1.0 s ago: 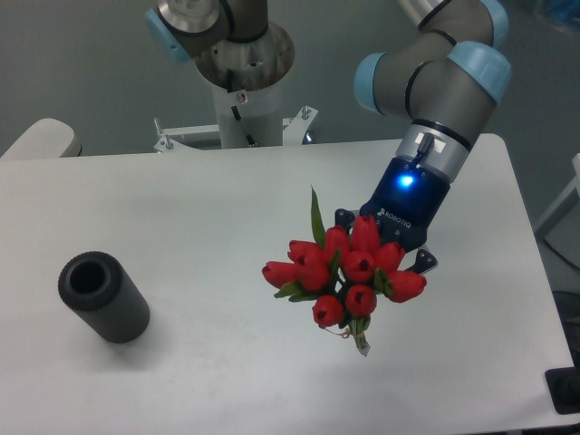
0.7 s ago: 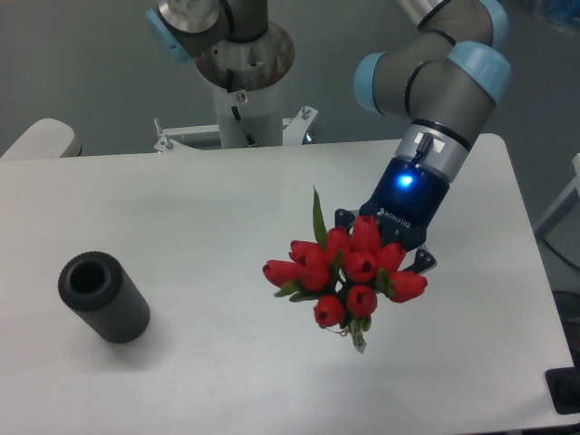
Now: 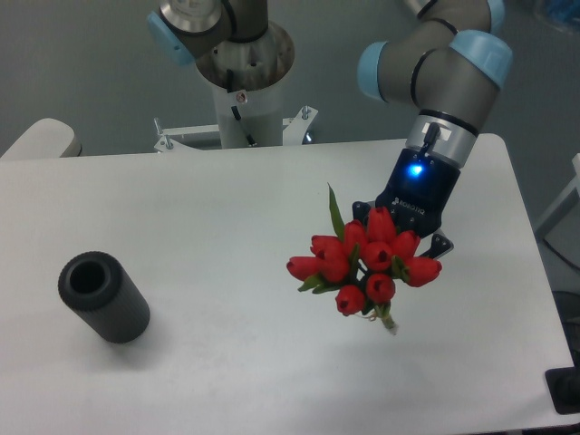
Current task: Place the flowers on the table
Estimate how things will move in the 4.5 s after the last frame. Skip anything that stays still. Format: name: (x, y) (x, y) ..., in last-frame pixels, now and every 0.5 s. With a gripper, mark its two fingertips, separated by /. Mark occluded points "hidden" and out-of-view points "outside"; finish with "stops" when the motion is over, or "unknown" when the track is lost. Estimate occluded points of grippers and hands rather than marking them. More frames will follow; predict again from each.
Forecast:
red tulip bouquet: (365, 264) (377, 267) (376, 262) (369, 246) (363, 235) (358, 230) (357, 241) (356, 252) stops
gripper: (379, 294)/(363, 285) (404, 286)/(389, 280) (405, 274)/(393, 268) (393, 250)/(385, 242) (387, 234)/(381, 225) (375, 231)/(369, 221) (393, 245)/(375, 214) (419, 268)/(393, 234) (397, 311)/(363, 276) (379, 334)/(342, 294)

